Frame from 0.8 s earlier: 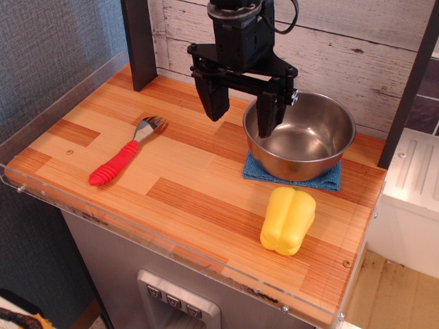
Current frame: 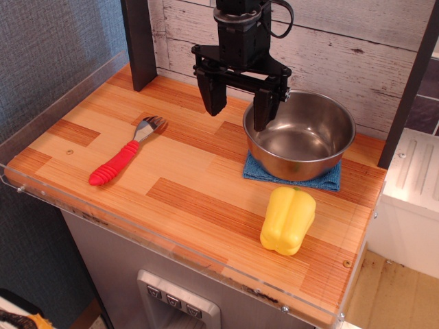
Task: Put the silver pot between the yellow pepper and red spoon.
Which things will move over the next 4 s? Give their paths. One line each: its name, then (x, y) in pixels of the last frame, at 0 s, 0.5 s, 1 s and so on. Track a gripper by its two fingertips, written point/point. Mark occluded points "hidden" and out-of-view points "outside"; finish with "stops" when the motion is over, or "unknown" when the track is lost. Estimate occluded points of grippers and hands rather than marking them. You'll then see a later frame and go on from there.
silver pot: (299, 135) (299, 135) (299, 135) (297, 131) (272, 109) (231, 126) (194, 161) (189, 176) (189, 178)
black robot gripper: (215, 114)/(261, 130) (222, 111)/(263, 125) (233, 123)/(263, 134) (241, 123)/(250, 127) (215, 103)/(223, 106) (173, 120)/(182, 124) (137, 152)/(148, 156) (130, 159)/(149, 164) (123, 123)/(162, 133)

